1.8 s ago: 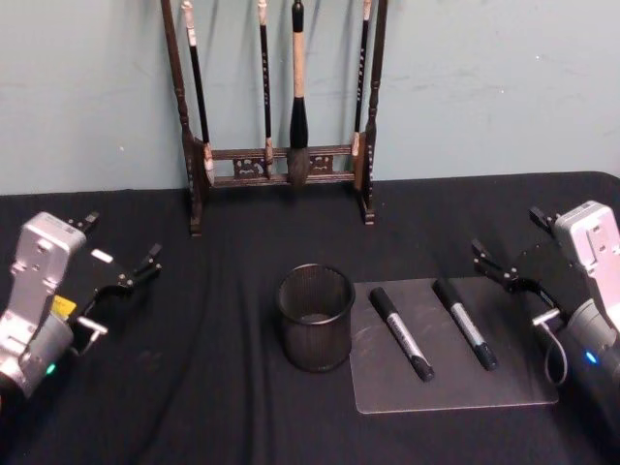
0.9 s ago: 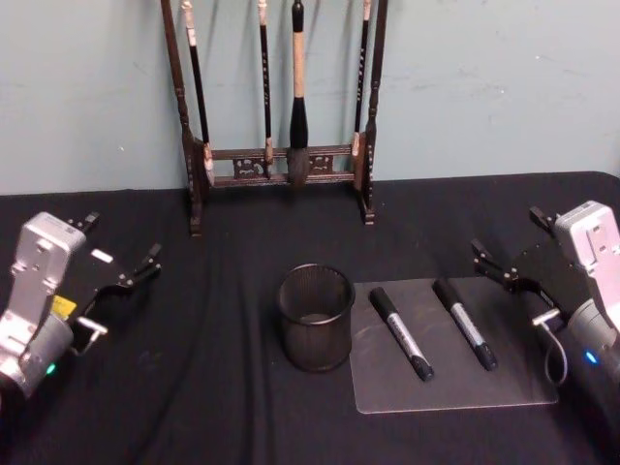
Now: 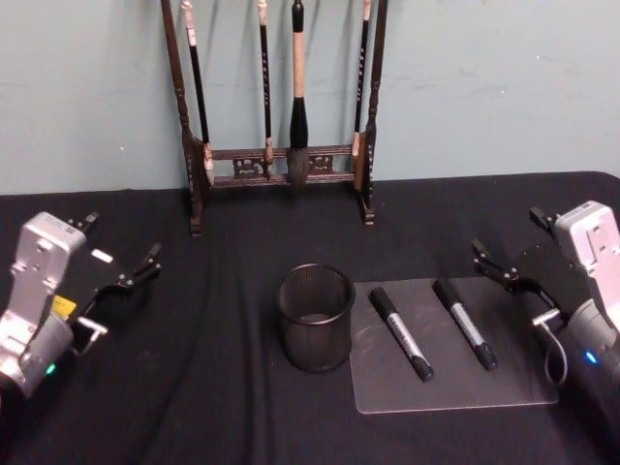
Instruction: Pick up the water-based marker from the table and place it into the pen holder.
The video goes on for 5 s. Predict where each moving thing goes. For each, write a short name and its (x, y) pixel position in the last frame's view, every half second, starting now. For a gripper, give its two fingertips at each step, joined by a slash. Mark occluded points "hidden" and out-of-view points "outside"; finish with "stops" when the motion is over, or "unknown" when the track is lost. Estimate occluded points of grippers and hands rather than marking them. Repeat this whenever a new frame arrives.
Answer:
black marker with white label: (465, 325) (465, 325) (465, 325) (465, 325) (465, 325) (465, 325) (465, 325) (465, 325) (466, 323) (467, 314) (466, 279)
robot's right gripper: (479, 245)/(535, 214) (479, 245)/(535, 214) (473, 247)/(530, 218) (444, 266)/(497, 244) (433, 296)/(483, 277) (432, 306)/(483, 288) (431, 310)/(481, 291) (435, 307)/(476, 292) (450, 302)/(463, 297) (450, 296)/(462, 291) (448, 262)/(461, 256)

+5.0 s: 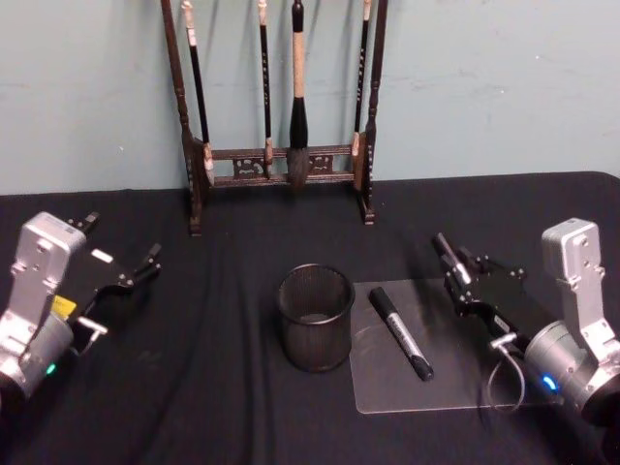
black marker with white label: (466, 279) (439, 248) (394, 221) (341, 218) (310, 229) (298, 244) (307, 275) (316, 306) (310, 305) stops
robot's right gripper: (448, 262)/(461, 256) (428, 231)/(441, 223) (378, 203)/(389, 194) (311, 203)/(321, 192) (279, 215)/(289, 204) (270, 223)/(280, 212) (266, 226)/(282, 208) (256, 240)/(294, 196) (273, 233)/(313, 190) (337, 214)/(385, 181) (377, 224)/(428, 194)

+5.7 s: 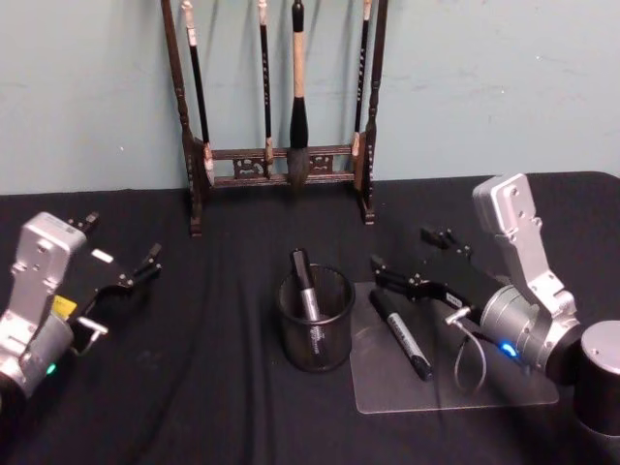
black marker with white label: (401, 333) (401, 333) (401, 333) (401, 333) (401, 333) (401, 333) (402, 332) (402, 332) (402, 299) (402, 267) (399, 243)
robot's right gripper: (376, 261)/(425, 233) (370, 290)/(418, 261) (366, 313)/(411, 285) (366, 320)/(412, 292) (365, 328)/(410, 300) (368, 326)/(408, 301) (382, 317)/(395, 309) (383, 316)/(394, 309) (389, 289)/(400, 282) (386, 246)/(399, 238) (380, 225)/(393, 218)

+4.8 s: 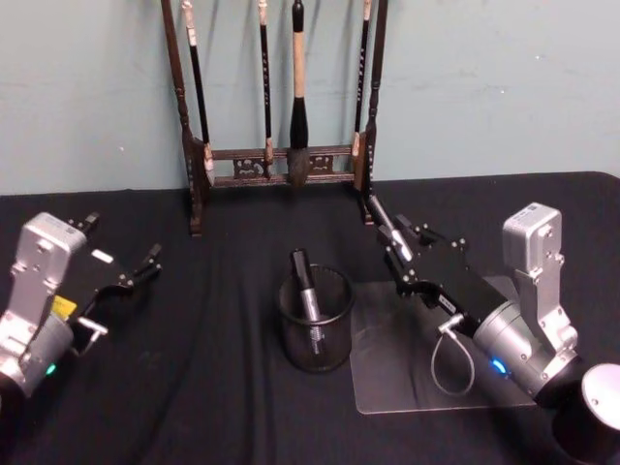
black marker with white label: (402, 247) (391, 237) (372, 231) (351, 227) (334, 227) (321, 232) (309, 238) (304, 279) (303, 304) stops
robot's right gripper: (384, 232)/(397, 224) (371, 220)/(384, 212) (353, 214)/(365, 205) (332, 208)/(344, 199) (314, 209)/(326, 199) (296, 214)/(307, 204) (288, 221)/(299, 211) (286, 223)/(297, 213) (272, 232)/(308, 201) (268, 238)/(314, 198) (279, 239)/(324, 200)

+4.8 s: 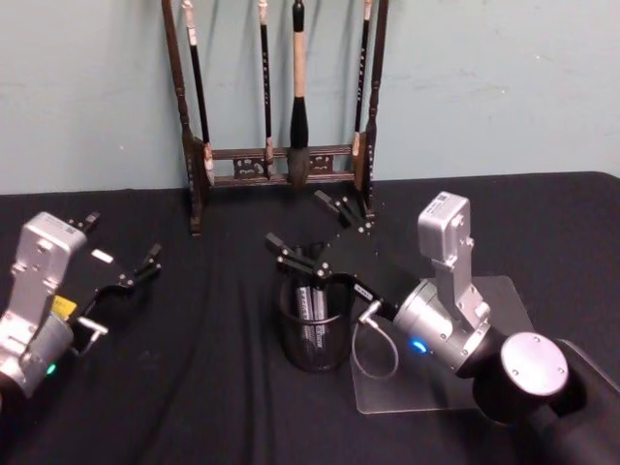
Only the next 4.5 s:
robot's right gripper: (272, 239)/(318, 199) (293, 241)/(339, 203) (336, 231)/(385, 197) (371, 229)/(422, 201) (385, 242)/(436, 218) (379, 261)/(428, 237) stops

